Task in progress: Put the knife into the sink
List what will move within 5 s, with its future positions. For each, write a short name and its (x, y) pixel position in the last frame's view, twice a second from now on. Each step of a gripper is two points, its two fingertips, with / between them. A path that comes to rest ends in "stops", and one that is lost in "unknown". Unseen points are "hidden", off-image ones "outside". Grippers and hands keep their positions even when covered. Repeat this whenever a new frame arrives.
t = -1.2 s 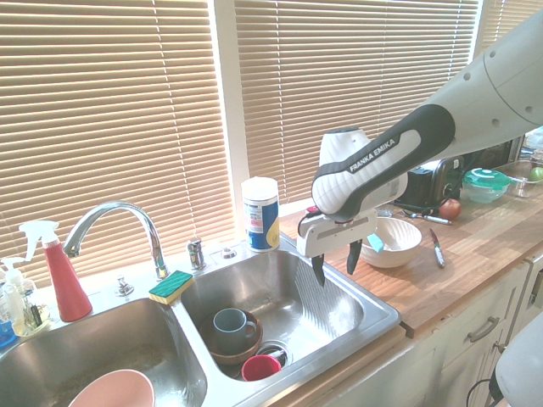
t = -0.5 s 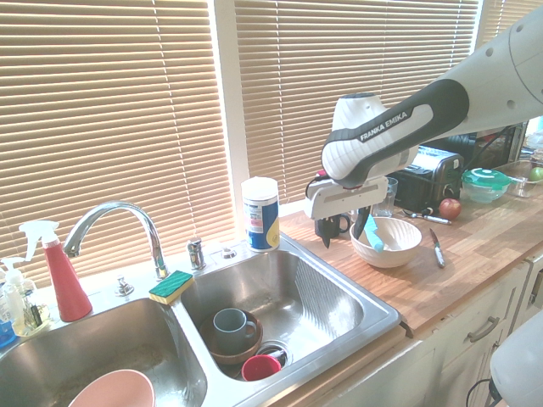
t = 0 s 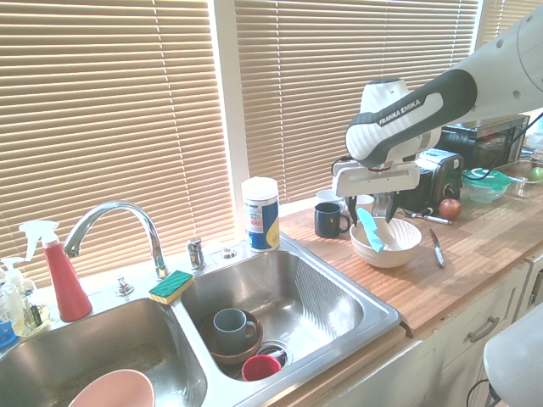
light blue knife: (371, 230) (371, 230) (371, 230) (371, 230) (373, 231) (373, 232) (373, 225) (370, 207) (352, 193) (314, 210) (291, 257)
white robot gripper with black fingers: (356, 226)/(388, 223) (360, 232)/(391, 230) (360, 237)/(391, 236) (359, 238)/(387, 237) (364, 240)/(383, 239) (367, 241)/(379, 239) (369, 236)/(380, 235) (366, 219)/(377, 217) (347, 205)/(357, 204) (309, 226)/(319, 223) (289, 272)/(299, 268)

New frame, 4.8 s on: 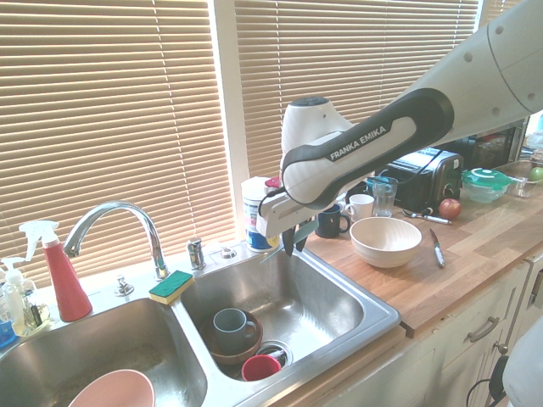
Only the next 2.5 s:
light blue knife: (293, 239) (288, 284) (284, 300) (281, 309) (293, 321) (291, 335)
white robot gripper with black fingers: (289, 256)/(300, 252) (289, 297)/(299, 291) (287, 312)/(296, 307) (284, 321)/(292, 316) (292, 333)/(300, 328) (289, 334)/(303, 323)

